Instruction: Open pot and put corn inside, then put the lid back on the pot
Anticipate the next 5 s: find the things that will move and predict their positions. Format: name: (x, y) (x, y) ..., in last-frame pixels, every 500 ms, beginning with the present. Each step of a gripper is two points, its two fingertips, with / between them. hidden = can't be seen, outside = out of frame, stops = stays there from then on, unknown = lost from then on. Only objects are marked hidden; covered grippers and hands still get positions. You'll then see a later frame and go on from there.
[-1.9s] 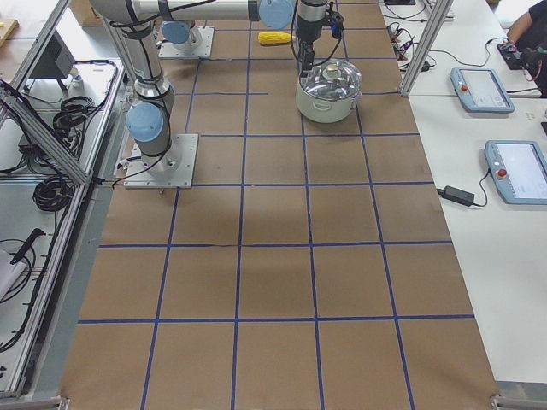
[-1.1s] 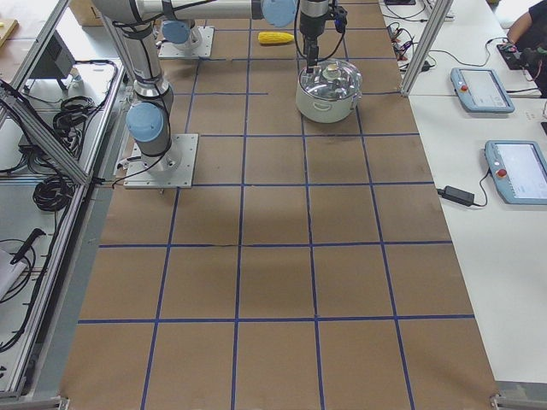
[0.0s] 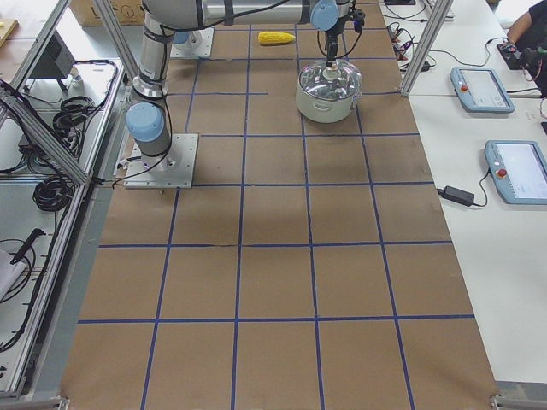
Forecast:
glass pot lid: (330, 79) (330, 79) (330, 79) (330, 79) (330, 79) (330, 79) (330, 78) (328, 72) (321, 63) (315, 62) (309, 62)
robot's left gripper: outside outside outside outside outside outside outside outside outside/(287, 3) (278, 16)/(277, 26) (274, 31)/(274, 40)
robot's right gripper: (327, 52)/(329, 67) (332, 56)/(332, 70) (334, 60)/(334, 75) (334, 63)/(335, 77) (334, 66)/(335, 78) (333, 68)/(334, 77) (334, 67)/(334, 75) (331, 60)/(331, 68) (325, 51)/(325, 59) (318, 47)/(317, 56) (313, 49)/(313, 58)

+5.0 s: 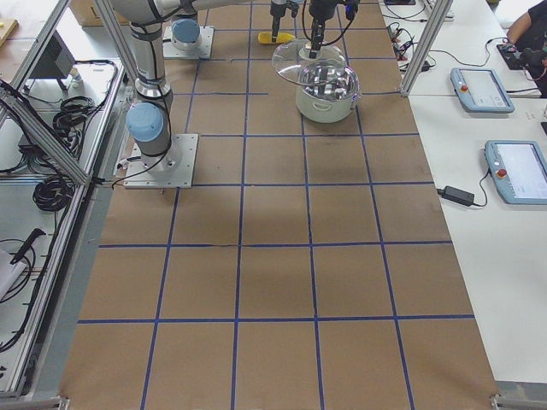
glass pot lid: (309, 62) (308, 63) (307, 64) (304, 67) (301, 71) (300, 74) stops
yellow corn cob: (276, 38) (277, 37) (277, 37) hidden hidden hidden (336, 67) (335, 70) (332, 76) (329, 82) (328, 85)
robot's left gripper: (274, 31)/(274, 40) (273, 33)/(272, 43) (274, 36)/(273, 41) (284, 27)/(284, 30) (301, 18)/(302, 21) (325, 36)/(327, 39) (333, 61)/(335, 64) (331, 71)/(333, 74) (330, 76)/(331, 79) (330, 73)/(332, 82) (330, 60)/(334, 72)
robot's right gripper: (313, 49)/(313, 58) (312, 49)/(312, 58) (311, 51)/(311, 60) (310, 56)/(310, 65) (305, 59)/(305, 68) (304, 61)/(304, 70) (304, 61)/(304, 71) (302, 62)/(301, 71) stops

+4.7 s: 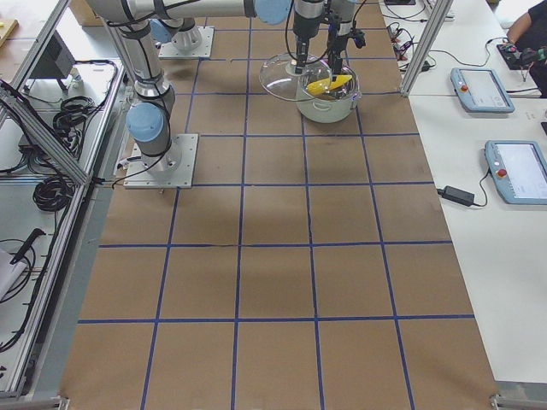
glass pot lid: (296, 77) (300, 74) (305, 71) (310, 72) (316, 74) (320, 75) (324, 76) stops
robot's left gripper: (330, 67)/(333, 79) (329, 47)/(334, 58) (325, 7)/(328, 17) outside outside outside stops
robot's right gripper: (299, 64)/(299, 73) (299, 64)/(299, 73) (303, 59)/(303, 69) (313, 57)/(313, 66) (318, 62)/(319, 71) (322, 62)/(324, 70) (324, 63)/(326, 71) (326, 66)/(328, 74) stops

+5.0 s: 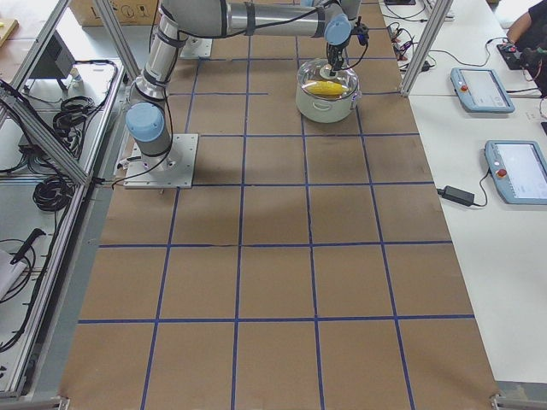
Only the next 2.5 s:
robot's right gripper: (330, 67)/(332, 76) (337, 51)/(341, 66) (332, 47)/(336, 63) (316, 56)/(317, 73) (309, 58)/(310, 76) (307, 59)/(308, 77)

